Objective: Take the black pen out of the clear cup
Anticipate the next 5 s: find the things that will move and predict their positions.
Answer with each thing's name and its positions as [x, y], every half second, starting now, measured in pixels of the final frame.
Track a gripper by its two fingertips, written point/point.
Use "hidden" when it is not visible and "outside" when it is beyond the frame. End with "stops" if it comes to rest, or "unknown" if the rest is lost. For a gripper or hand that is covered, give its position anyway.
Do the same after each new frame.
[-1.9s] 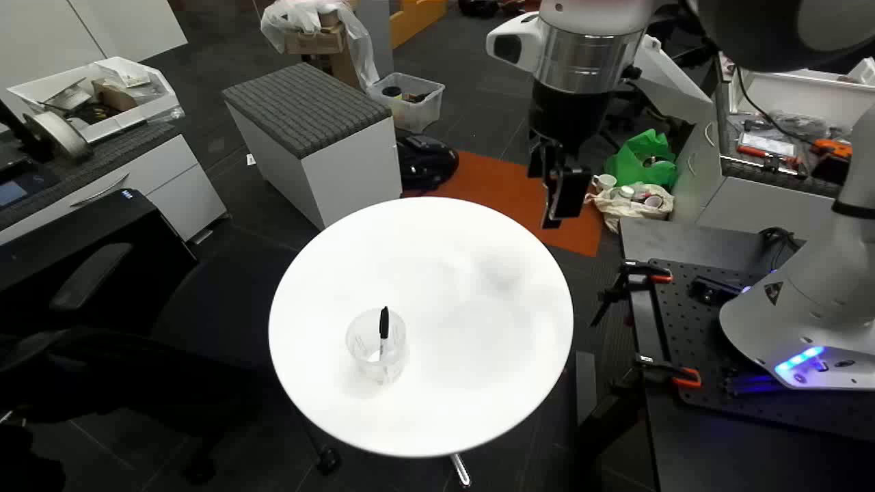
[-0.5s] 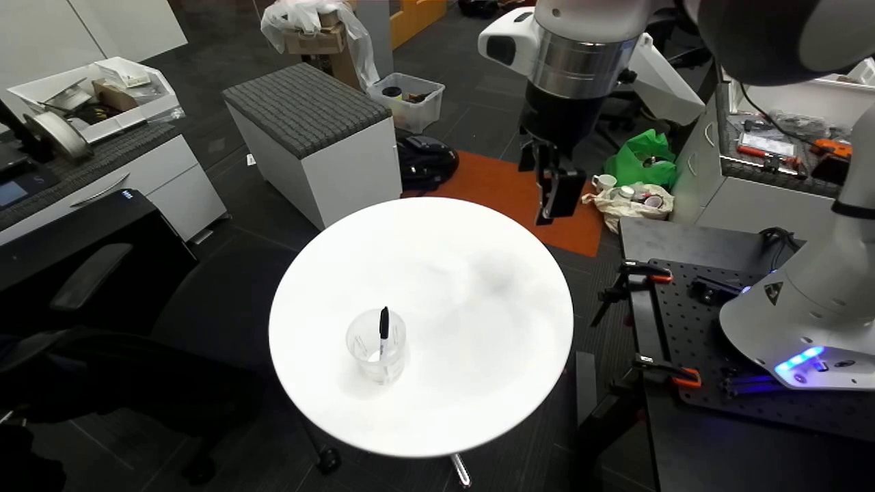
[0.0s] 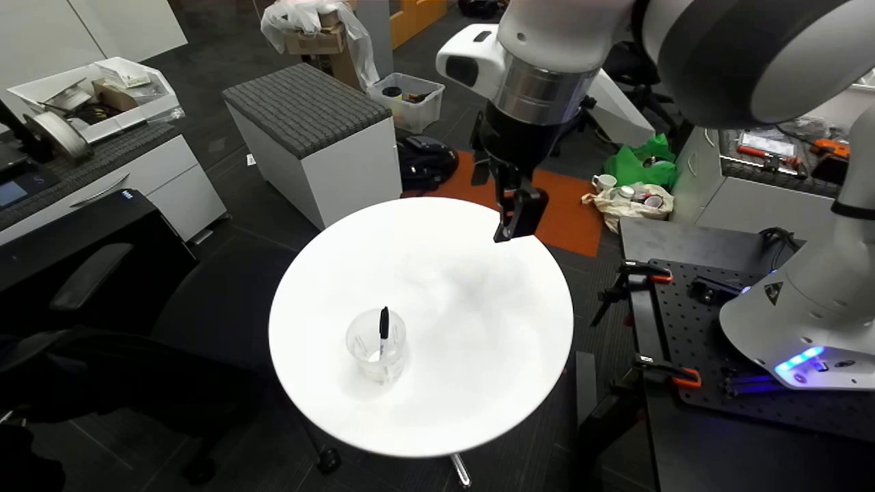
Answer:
gripper: [477, 185]/[499, 236] [441, 216]/[473, 265] [408, 242]/[448, 286] [376, 264]/[419, 302] [351, 289]/[393, 324] [354, 303]/[386, 330] [357, 312]/[380, 331] [362, 311]/[387, 331] [371, 316]/[394, 334] [376, 319]/[397, 334] [383, 319]/[397, 330]

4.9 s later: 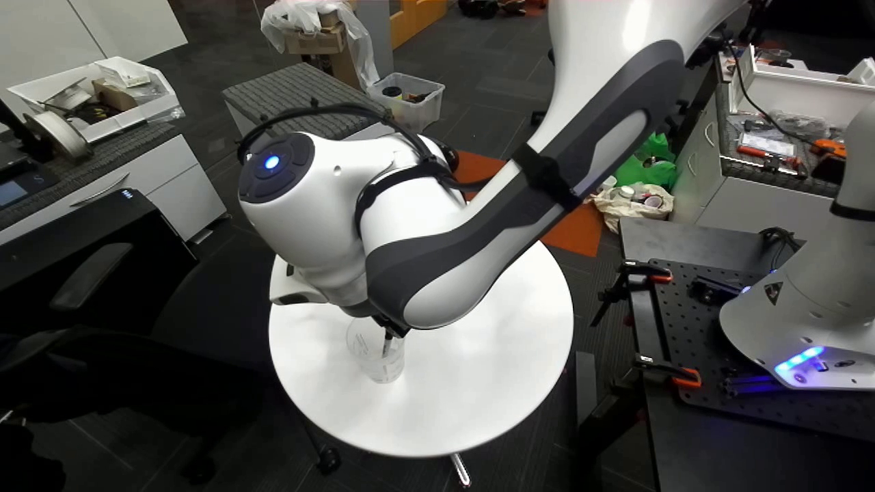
black-capped pen: [388, 335] [394, 332] [396, 331] [393, 335] [402, 316] [413, 293] [430, 243] [444, 209] [461, 204] stops
gripper: [382, 320]/[396, 330] [390, 314]/[404, 325] [394, 317]/[401, 323] [390, 320]/[397, 326] [401, 300]/[409, 307] [424, 263]/[431, 271] [451, 210]/[456, 218] [463, 186]/[465, 194] [480, 187]/[480, 194] [496, 188]/[495, 195] [485, 198]/[482, 204]

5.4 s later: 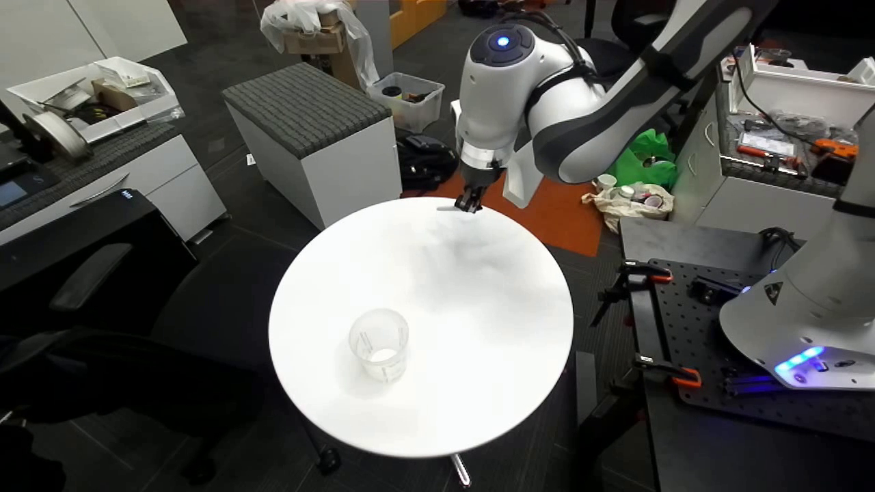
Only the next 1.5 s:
black-capped pen: [459, 209] [460, 222] [460, 236] [461, 245]
gripper: [474, 204]/[471, 209] [462, 209]/[458, 214] [462, 205]/[448, 225] [464, 197]/[441, 229]

